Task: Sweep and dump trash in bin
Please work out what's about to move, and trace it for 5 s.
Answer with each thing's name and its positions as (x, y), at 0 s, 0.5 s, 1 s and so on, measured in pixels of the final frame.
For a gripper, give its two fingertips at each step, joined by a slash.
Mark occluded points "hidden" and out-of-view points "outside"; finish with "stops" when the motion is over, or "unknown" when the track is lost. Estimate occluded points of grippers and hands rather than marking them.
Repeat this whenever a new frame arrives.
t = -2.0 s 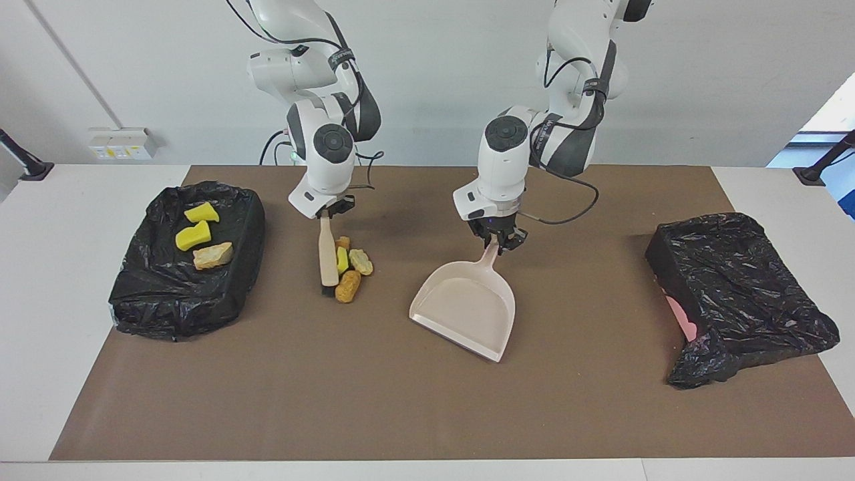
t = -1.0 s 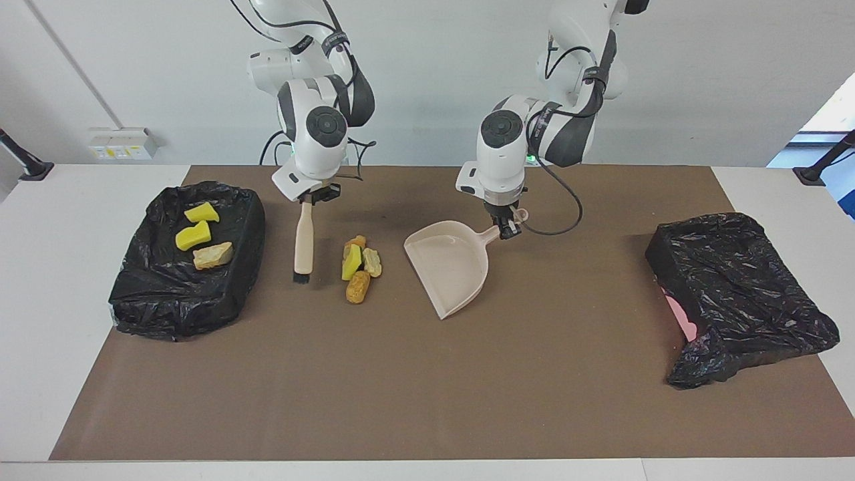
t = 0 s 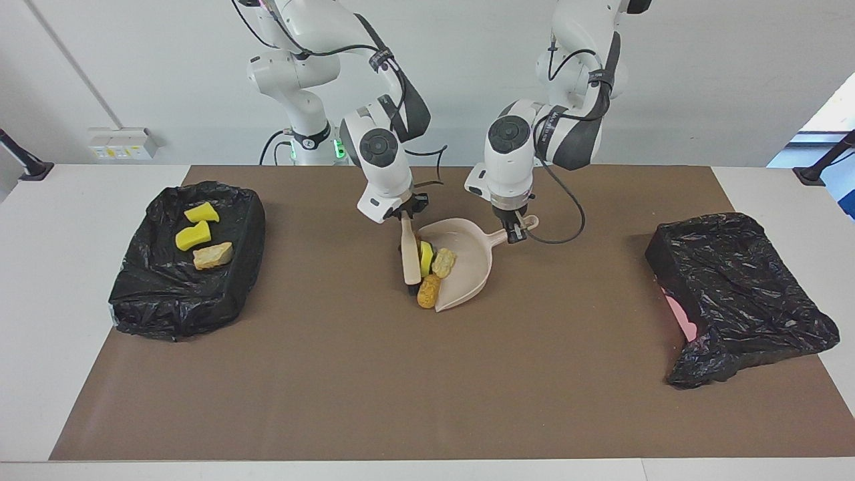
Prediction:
beige hand brush with black bristles: (410, 251) (409, 230) (395, 254) (406, 261) (419, 247) (397, 228) (418, 204) (432, 199) stops
pale pink dustpan: (457, 259) (458, 259) (458, 259) (458, 260) (460, 261) (473, 265) (533, 258) (617, 243) (697, 226) (758, 224) (790, 225)
yellow sponge piece: (425, 257) (433, 243) (434, 243) (437, 240) (441, 237) (454, 240) (514, 231) (595, 214) (668, 198) (723, 196) (754, 197)
orange-brown nugget: (429, 291) (429, 288) (431, 288) (444, 281) (459, 273) (473, 276) (534, 270) (623, 254) (705, 235) (766, 232) (797, 233)
pale yellow food scrap: (444, 262) (445, 261) (445, 261) (446, 258) (449, 255) (462, 257) (521, 250) (605, 235) (682, 219) (739, 217) (770, 217)
flat tan food scrap: (422, 246) (427, 236) (427, 234) (429, 233) (433, 233) (443, 237) (498, 229) (575, 216) (647, 203) (700, 202) (730, 203)
robot's left gripper: (508, 231)/(512, 241) (511, 235)/(514, 245) (511, 235)/(514, 245) (511, 236)/(514, 246) (511, 239)/(514, 249) (527, 246)/(529, 256) (594, 244)/(598, 255) (680, 222)/(688, 233) (760, 199)/(771, 208) (817, 189)/(831, 198) (852, 187)/outside
robot's right gripper: (401, 218)/(410, 217) (398, 194)/(408, 191) (353, 217)/(363, 213) (385, 237)/(394, 233) (405, 216)/(414, 212) (382, 190)/(392, 188) (414, 168)/(423, 168) (428, 175)/(437, 175) (431, 175)/(440, 174) (425, 183)/(456, 182) (384, 209)/(420, 212)

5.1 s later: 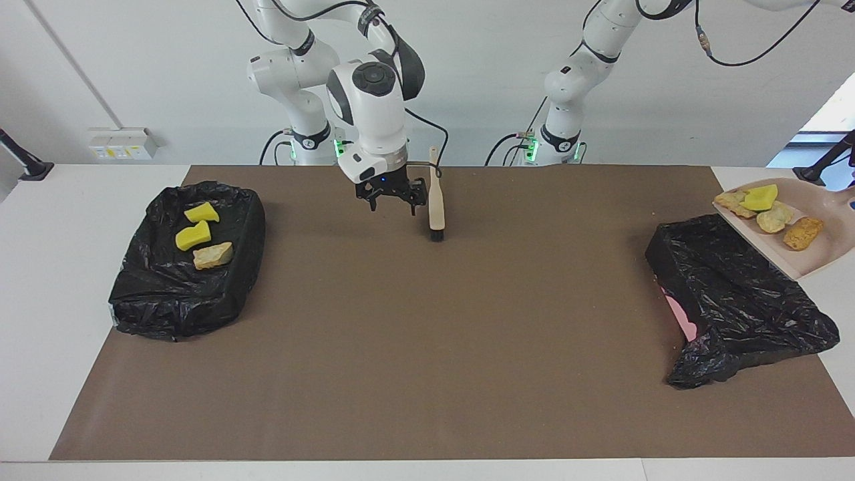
pale pink dustpan: (795, 224) (805, 255) (820, 268) (830, 267) (820, 249) (748, 255) (643, 280) (558, 303) (504, 316) (475, 326) (455, 341)
yellow sponge piece: (759, 196) (766, 230) (742, 283) (749, 306) stops
orange-brown nugget: (802, 232) (802, 267) (767, 300) stops
pale yellow food scrap: (775, 216) (780, 249) (763, 264) (761, 264) (757, 259) hidden (756, 257) stops
flat tan food scrap: (735, 203) (742, 233) (732, 266) stops
robot's left gripper: outside outside outside outside outside (802, 197)/(818, 207) (663, 216)/(678, 222) (561, 235)/(576, 238) (500, 254)/(513, 255) (472, 267)/(485, 268) (449, 284)/(462, 285)
robot's right gripper: (375, 209)/(412, 214) (315, 215)/(354, 224) (240, 194)/(282, 200) (174, 157)/(221, 161) (165, 150)/(212, 154) (167, 148)/(215, 150) stops

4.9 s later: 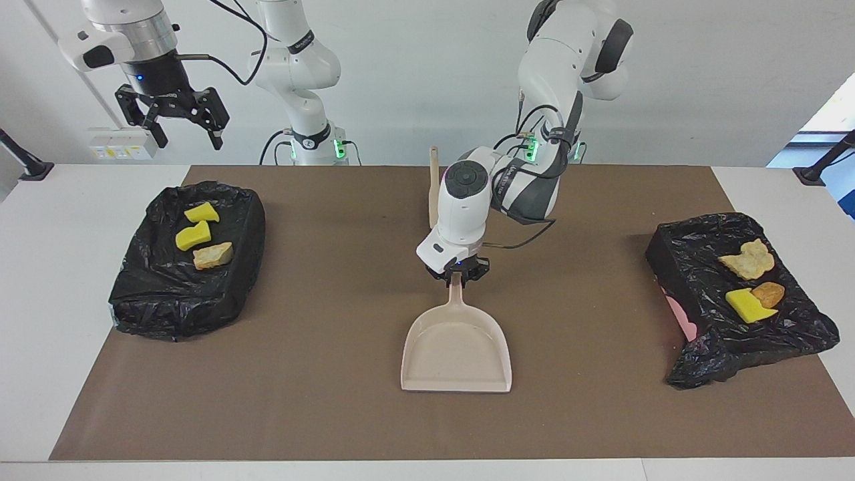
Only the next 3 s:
robot's left gripper: (449, 285)/(462, 285) (449, 268)/(488, 268) (544, 218)/(590, 218) (622, 162)/(672, 163) (644, 144)/(693, 145) (658, 147)/(708, 147) (659, 146)/(709, 146)

